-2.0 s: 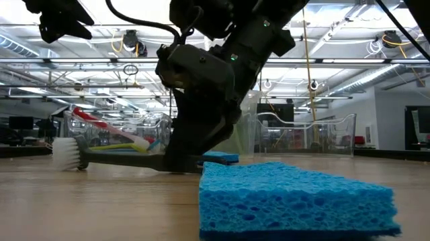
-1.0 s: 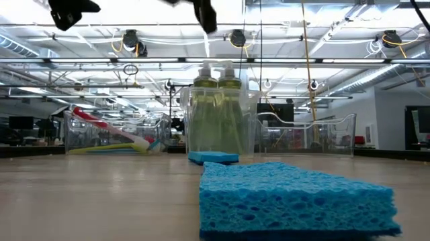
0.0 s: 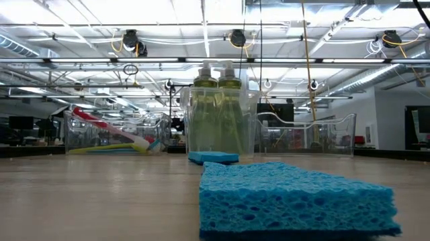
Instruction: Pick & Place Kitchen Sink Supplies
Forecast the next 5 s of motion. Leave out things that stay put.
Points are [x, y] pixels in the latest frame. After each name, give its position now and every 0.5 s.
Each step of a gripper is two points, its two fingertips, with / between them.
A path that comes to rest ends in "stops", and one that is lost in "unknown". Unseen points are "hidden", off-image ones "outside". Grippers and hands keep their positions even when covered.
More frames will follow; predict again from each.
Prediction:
black dish brush with white bristles: hidden hidden hidden hidden hidden [121, 13] [111, 58] [103, 69] [107, 89] [110, 104] [113, 119]
robot's left gripper: outside outside outside outside outside [120, 24]/[121, 24] [102, 70]/[101, 70] [90, 76]/[89, 76] [94, 96]/[93, 97] [106, 118]/[106, 118] [106, 128]/[105, 129]

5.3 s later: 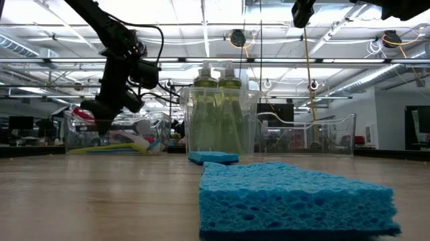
black dish brush with white bristles: [114, 128] [112, 133] [114, 142] stops
blue sponge: hidden hidden hidden hidden hidden hidden hidden hidden hidden [1, 159] [24, 138]
robot's left gripper: [102, 134]/[101, 134] [99, 138]/[97, 139] [103, 134]/[99, 136] [101, 100]/[95, 104] [89, 53]/[96, 47] [60, 14]/outside outside/[27, 22] outside outside outside outside

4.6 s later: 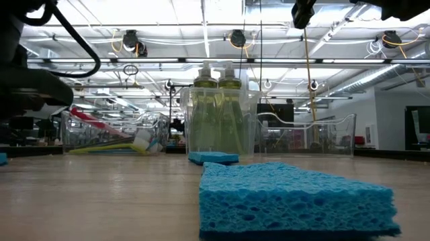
blue sponge: [1, 159] [30, 133] hidden hidden hidden hidden hidden hidden hidden hidden hidden
robot's left gripper: outside [41, 143]/[43, 142] outside outside outside outside outside outside outside outside outside

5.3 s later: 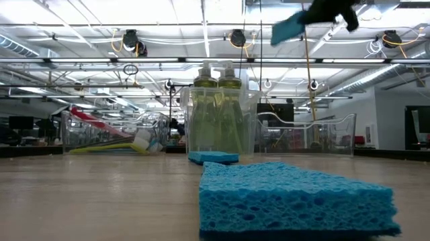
blue sponge: [290, 27] [302, 74] [312, 113] [313, 120] [314, 127] [315, 137] [316, 150] stops
robot's left gripper: outside outside [197, 11]/outside [199, 14]/[204, 1] [199, 14]/[204, 1] [198, 14]/[203, 1] [190, 17]/[193, 0] [185, 14]/outside [184, 21]/[188, 7] [184, 21]/[188, 7] [184, 23]/[188, 10]
robot's right gripper: [299, 23]/[299, 23] [307, 81]/[307, 81] [317, 109]/[317, 109] [316, 110]/[317, 111] [315, 110]/[318, 111] [313, 108]/[321, 112] [293, 74]/[297, 80] [334, 7]/[332, 20] outside outside outside

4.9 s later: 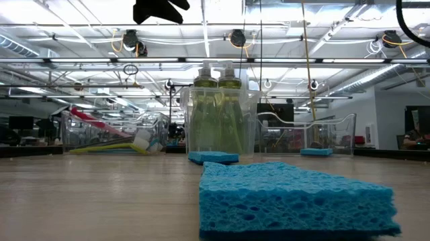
blue sponge: hidden hidden hidden hidden hidden [405, 106] hidden hidden hidden hidden [328, 14]
robot's right gripper: outside outside outside outside outside [404, 116]/[406, 117] [350, 13]/[350, 14] outside outside outside [337, 7]/[337, 8]

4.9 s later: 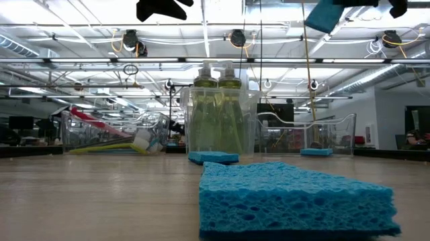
blue sponge: [327, 13] [333, 21] [328, 13] [325, 4] [303, 3] [277, 3] [283, 51] [299, 92] [314, 124] [316, 129] [317, 133]
robot's left gripper: [188, 19]/[192, 6] [188, 20]/[192, 7] [188, 25]/[193, 13] [189, 28]/[194, 17] [189, 27]/[194, 15] stops
robot's right gripper: [336, 4]/[336, 5] [341, 15]/[341, 16] [337, 7]/[338, 8] outside outside outside [283, 49]/[284, 49] [297, 88]/[298, 88] [313, 122]/[314, 122] [314, 128]/[317, 129] [308, 127]/[317, 129]

